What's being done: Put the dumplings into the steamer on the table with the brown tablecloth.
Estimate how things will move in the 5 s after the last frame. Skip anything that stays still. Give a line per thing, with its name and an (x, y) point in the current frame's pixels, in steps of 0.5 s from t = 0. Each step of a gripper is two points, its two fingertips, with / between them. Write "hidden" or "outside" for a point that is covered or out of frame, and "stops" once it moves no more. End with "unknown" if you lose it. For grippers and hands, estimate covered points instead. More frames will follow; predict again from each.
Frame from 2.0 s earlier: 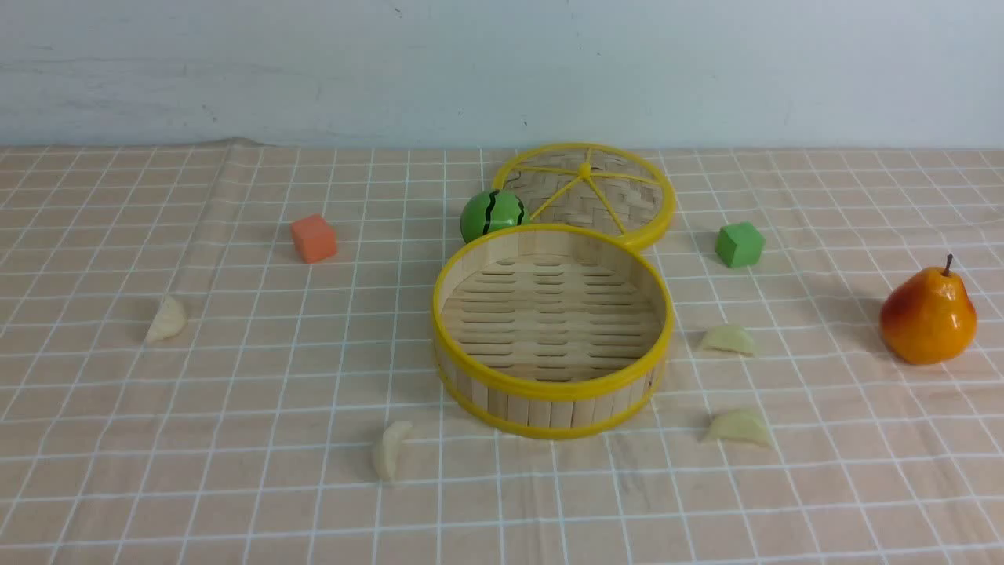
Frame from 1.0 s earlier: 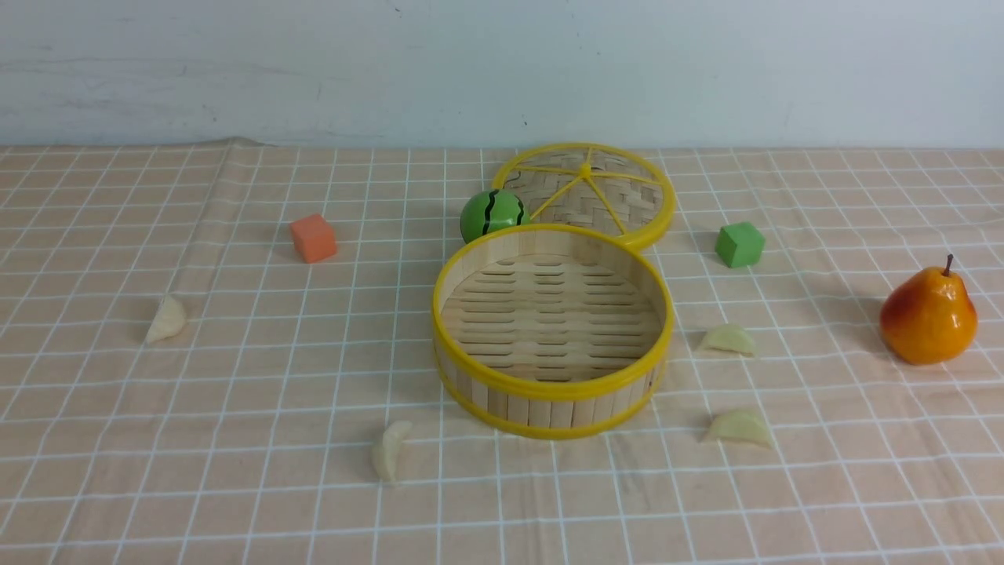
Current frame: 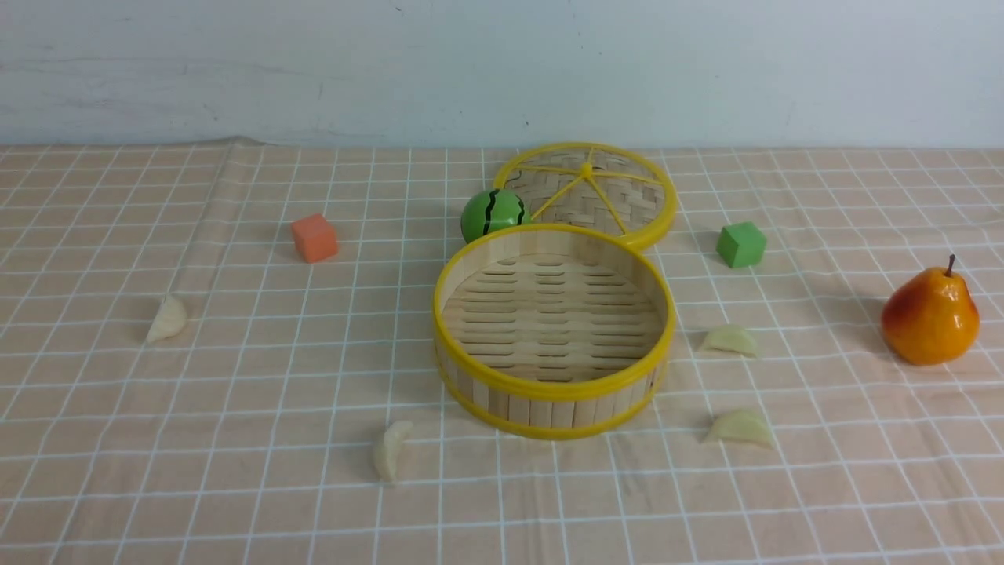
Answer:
white dumpling: (166, 320) (166, 320) (166, 320) (166, 320) (166, 320) (220, 322) (324, 309) (428, 297) (511, 287) (511, 287) hidden
white dumpling: (391, 450) (391, 450) (391, 450) (391, 450) (391, 450) (391, 450) (391, 450) (391, 450) (391, 451) (393, 452) (499, 358)
robot's left gripper: outside outside (104, 328)/(104, 328) (180, 241)/(181, 241) (139, 278)/(184, 270) (214, 320)/(236, 317) (500, 266)/(519, 268) (498, 267)/(545, 275) (378, 349)/(423, 355) (389, 445)/(410, 449) (529, 287)/(551, 292)
robot's right gripper: outside outside outside (841, 497)/(844, 496) (781, 500)/(785, 498) (775, 491)/(779, 487) (742, 501)/(748, 498) (731, 511)/(738, 508) (729, 510)/(737, 506) (726, 509)/(736, 504) (725, 497)/(737, 491)

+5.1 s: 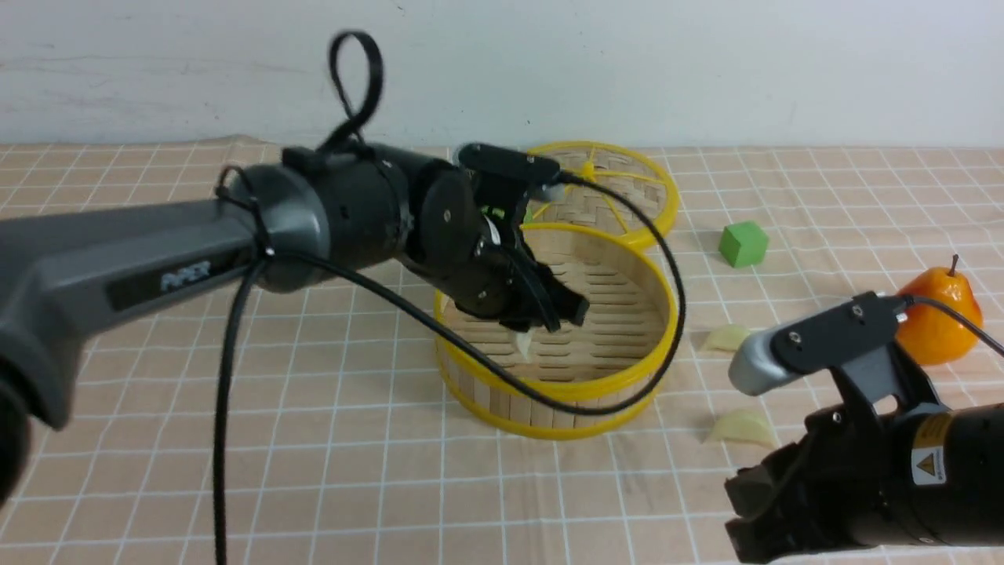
pale green dumpling: (730, 341) (730, 341) (730, 341) (732, 341) (750, 352) (767, 364) (768, 367) (738, 355) (597, 272) (581, 294) (579, 293)
robot's left gripper: (527, 312)/(547, 319) (504, 216)/(549, 234) (274, 274)/(274, 274) outside (162, 525)/(162, 525) (164, 513)/(164, 513) (164, 513)/(164, 513) (164, 513)/(165, 513) (166, 508)/(168, 509) (161, 524)/(164, 526) (169, 519)/(174, 522)
robot's right gripper: (729, 496)/(741, 489) (740, 491)/(753, 482) (781, 423)/(805, 415) (733, 329)/(784, 322) (708, 348)/(742, 330) (735, 298)/(736, 297) (737, 345)/(767, 330) (747, 355)/(770, 343) (572, 280)/(593, 270) (627, 214)/(676, 184) (716, 429)/(759, 406)

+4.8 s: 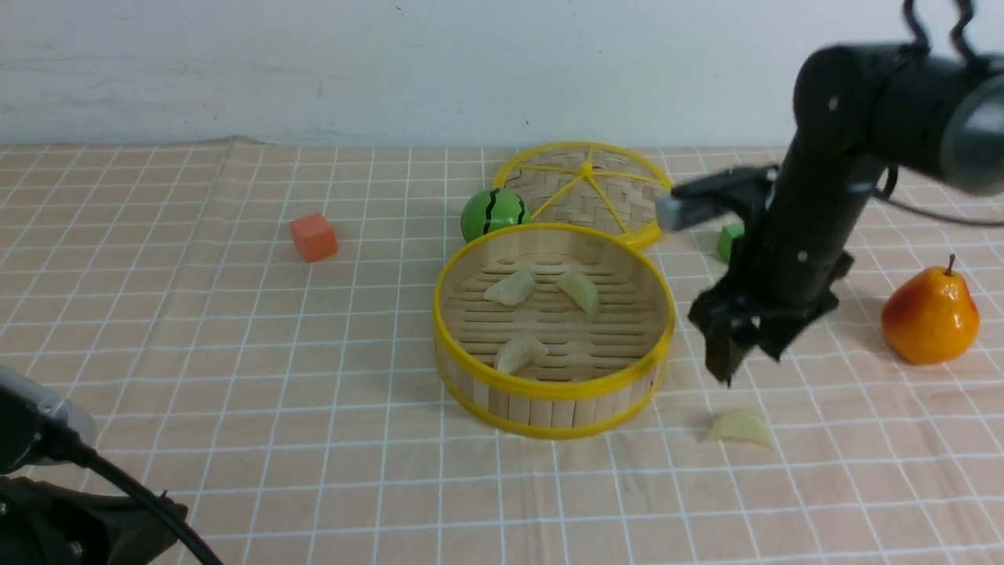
pale green dumpling: (739, 428) (751, 436) (744, 421) (736, 406) (739, 421) (731, 425) (736, 424) (744, 421) (591, 345) stops
robot's left gripper: (166, 520)/(171, 522) (169, 520)/(175, 523) (169, 519)/(176, 523) (169, 517)/(177, 522) (168, 518)/(177, 523) (167, 518)/(178, 524) (164, 526)/(177, 533) (165, 528)/(181, 537) (170, 519)/(185, 528) (170, 521)/(187, 530) (176, 528)/(194, 537)
robot's right gripper: (713, 363)/(759, 342) (719, 439)/(754, 419) (693, 313)/(694, 312) (702, 349)/(716, 342) (707, 392)/(715, 388) (729, 323)/(731, 321) (714, 444)/(758, 432) (715, 387)/(751, 373) (591, 308)/(623, 295) (587, 317)/(631, 298) outside

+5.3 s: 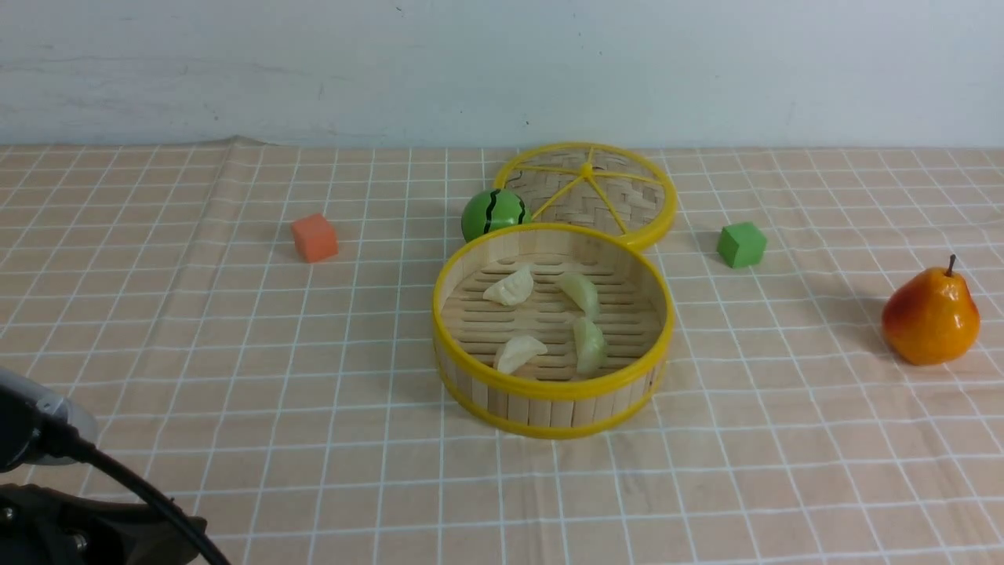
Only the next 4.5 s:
robot's left gripper: (175, 528)/(195, 538) (175, 528)/(195, 539) (171, 535)/(193, 546) (170, 534)/(194, 547) (169, 534)/(195, 548) outside outside outside stops

